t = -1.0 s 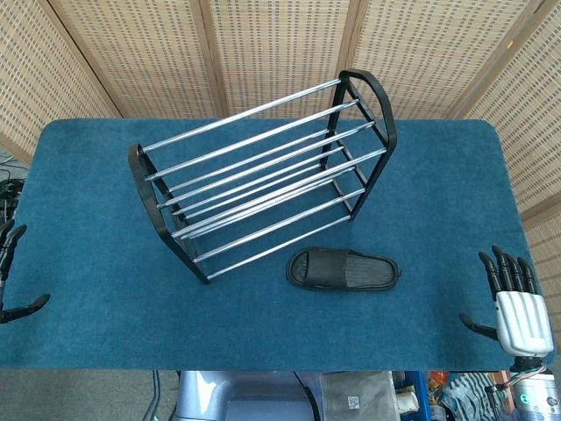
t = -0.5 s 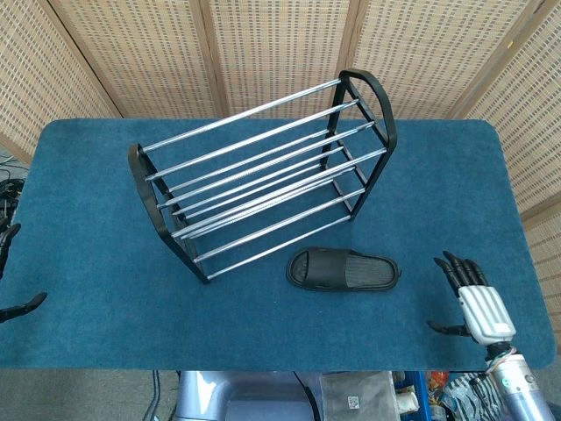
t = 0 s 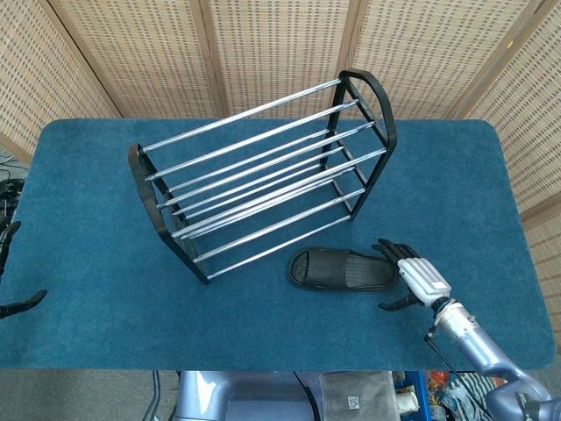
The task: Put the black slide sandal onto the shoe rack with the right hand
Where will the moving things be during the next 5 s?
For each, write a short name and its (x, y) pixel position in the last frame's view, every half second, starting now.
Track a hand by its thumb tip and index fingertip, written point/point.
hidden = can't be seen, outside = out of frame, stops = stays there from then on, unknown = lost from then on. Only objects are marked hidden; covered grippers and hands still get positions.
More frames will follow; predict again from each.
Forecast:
black slide sandal: (343, 269) (343, 269) (341, 269) (343, 271) (336, 255) (300, 234) (292, 222) (306, 213) (307, 204) (302, 196) (295, 192)
right robot hand: (378, 305)/(372, 246) (362, 302)/(354, 247) (360, 292)/(355, 250) (363, 295)/(359, 254) (355, 283)/(354, 241) (318, 266)/(324, 226) (310, 256)/(322, 221) (319, 247)/(334, 215) (318, 240)/(336, 209) (313, 235)/(333, 204) (303, 231)/(323, 202)

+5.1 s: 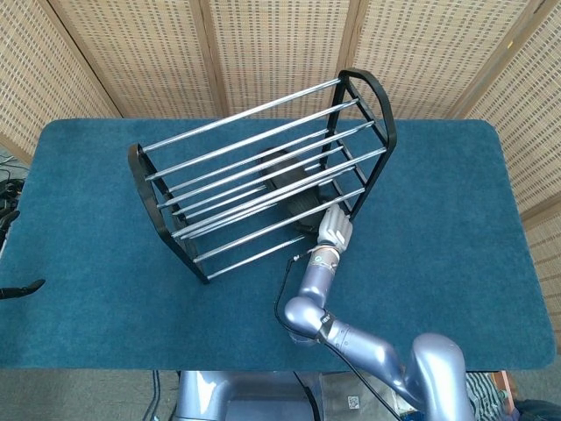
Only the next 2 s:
black slide sandal: (293, 191) (281, 210) stops
right robot hand: (301, 231)/(321, 202) (290, 238)/(319, 199) (293, 240)/(321, 196) (300, 256)/(326, 204) (330, 283)/(331, 223)

